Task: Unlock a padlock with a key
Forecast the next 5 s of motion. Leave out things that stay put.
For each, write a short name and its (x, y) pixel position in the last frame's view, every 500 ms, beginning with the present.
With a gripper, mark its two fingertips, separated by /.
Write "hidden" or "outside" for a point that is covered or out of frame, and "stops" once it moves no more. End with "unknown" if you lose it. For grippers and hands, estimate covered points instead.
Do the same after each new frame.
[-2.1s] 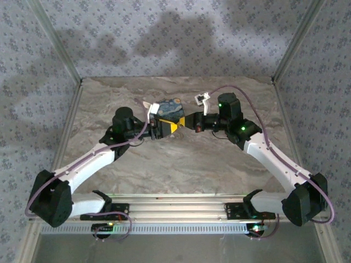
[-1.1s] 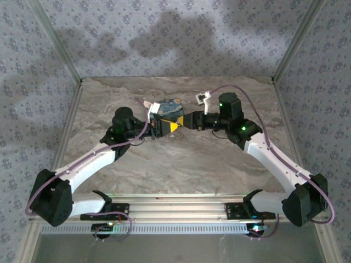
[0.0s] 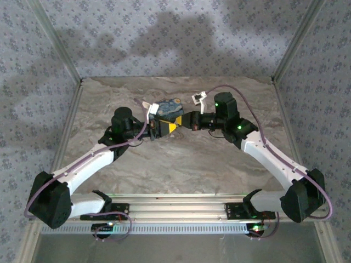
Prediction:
small silver keys on ring: (178, 126) (176, 127) (173, 130) (172, 131) (174, 128) (175, 126) (175, 126) (175, 127) (175, 128) (173, 130) (170, 136)
robot's left gripper: (175, 126)/(175, 126) (172, 126)/(175, 128) (168, 125)/(170, 126) (171, 126)/(172, 127) (173, 127)/(173, 127) (169, 128)/(169, 128) (167, 126)/(169, 128) (173, 124)/(175, 126) (175, 125)/(175, 125) (171, 129)/(171, 129) (169, 137)/(169, 137)
robot's right gripper: (177, 120)/(177, 120) (178, 121)/(178, 121) (173, 125)/(173, 125) (172, 128)/(172, 128) (175, 127)/(175, 127) (178, 121)/(178, 121) (177, 120)/(177, 120) (175, 120)/(175, 120) (176, 121)/(176, 121) (180, 121)/(183, 120) (172, 131)/(176, 129)

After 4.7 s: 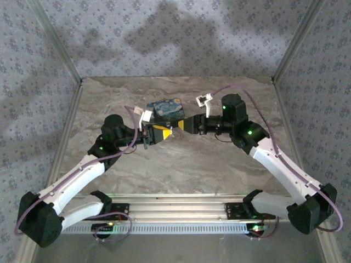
small silver keys on ring: (171, 131) (170, 139) (171, 143) (173, 144) (179, 138) (179, 137) (178, 135) (177, 134) (175, 133) (174, 138) (174, 140)
robot's left gripper: (170, 131)/(170, 131) (169, 138)/(169, 138) (170, 141)/(170, 141) (165, 137)/(168, 141) (169, 139)/(176, 147) (175, 135)/(181, 145) (176, 133)/(180, 140) (178, 137)/(178, 137) (165, 130)/(165, 130) (174, 137)/(174, 137) (174, 136)/(174, 136)
robot's right gripper: (179, 124)/(183, 122) (169, 134)/(173, 132) (171, 136)/(171, 136) (174, 137)/(174, 137) (181, 130)/(181, 130) (180, 131)/(180, 131) (180, 132)/(180, 132) (180, 131)/(181, 131) (186, 122)/(194, 123) (175, 127)/(180, 125) (171, 128)/(174, 126)

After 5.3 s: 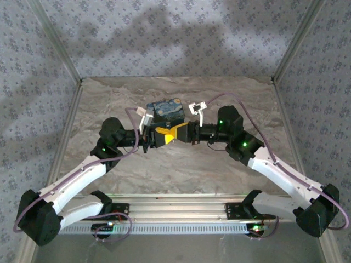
small silver keys on ring: (173, 139) (174, 138) (174, 136) (176, 135) (176, 135) (177, 135) (178, 136) (177, 136) (171, 136) (149, 136) (146, 128)
robot's left gripper: (173, 135)/(173, 135) (173, 135)/(173, 135) (166, 130)/(169, 136) (172, 128)/(174, 131) (175, 128)/(176, 131) (176, 131)/(176, 132) (175, 132)/(175, 132) (175, 131)/(176, 133) (171, 133)/(171, 133) (148, 133)/(148, 133) (138, 120)/(138, 120)
robot's right gripper: (171, 131)/(172, 130) (173, 130)/(173, 130) (180, 127)/(180, 127) (178, 128)/(178, 128) (176, 127)/(176, 127) (175, 127)/(175, 127) (175, 127)/(175, 127) (174, 125)/(174, 125) (171, 127)/(174, 126) (179, 110)/(189, 112) (179, 105)/(190, 107)

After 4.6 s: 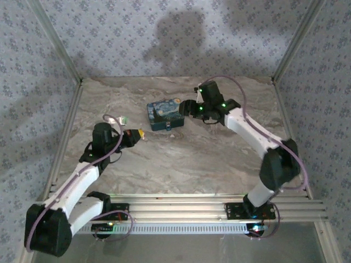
blue Starry Night tin box: (166, 114) (166, 114) (169, 120) (173, 128) (173, 128) (173, 128) (173, 128) (173, 126) (173, 127) (170, 128) (168, 129)
small silver keys on ring: (144, 136) (146, 126) (150, 124) (151, 134) (146, 140) (144, 149) (145, 153) (146, 155) (150, 156) (158, 158) (164, 157)
small metal padlock: (168, 128) (169, 128) (171, 134) (173, 143) (173, 143) hidden hidden hidden hidden hidden (169, 140)
robot's left gripper: (141, 131)/(142, 131) (140, 116)/(140, 116) (153, 119)/(153, 118) (151, 129)/(152, 129) (144, 137)/(144, 137) (142, 147)/(142, 147) (143, 148)/(143, 148) (143, 151)/(144, 151) (147, 155)/(147, 155) (158, 160)/(158, 160) (164, 154)/(165, 154)
robot's right gripper: (181, 109)/(192, 112) (179, 105)/(189, 107) (181, 117)/(189, 118) (190, 124)/(203, 125) (173, 148)/(185, 147) (167, 142)/(177, 143) (170, 142)/(178, 143) (171, 140)/(176, 141) (172, 141)/(175, 141) (172, 138)/(175, 139) (170, 139)/(172, 140)

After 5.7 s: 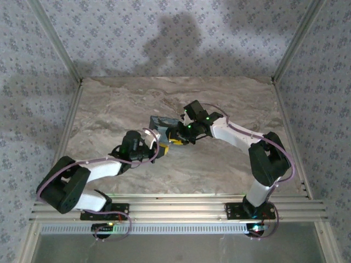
blue Starry Night tin box: (167, 130) (168, 130) (171, 130) (172, 130) (172, 130) (173, 129) stops

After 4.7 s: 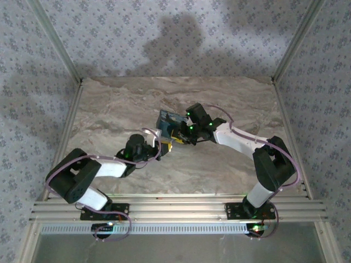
blue Starry Night tin box: (173, 128) (177, 129) (176, 129) (175, 129) (175, 131) (177, 135) (178, 139) (180, 140) stops
small silver keys on ring: (171, 146) (169, 145) (170, 145) (170, 146) (171, 149) (172, 157) (173, 162) (175, 162) (177, 163) stops
small metal padlock: (172, 140) (172, 140) (171, 140) (171, 141) (171, 144) (173, 152) (175, 157) (177, 158) (179, 159) stops
robot's left gripper: (170, 144)/(171, 144) (170, 143)/(170, 143) (171, 143)/(171, 144) (170, 143)/(170, 143) (170, 142)/(170, 143) (173, 156)/(173, 157) (173, 159)/(173, 159) (173, 160)/(174, 160) (177, 162)/(178, 162) stops
robot's right gripper: (173, 136)/(175, 138) (172, 136)/(175, 138) (172, 137)/(174, 138) (172, 137)/(174, 138) (170, 138)/(173, 139) (173, 152)/(176, 153) (173, 155)/(180, 157) (179, 152)/(189, 156) (179, 154)/(188, 158) (177, 154)/(184, 159) (179, 156)/(181, 157)

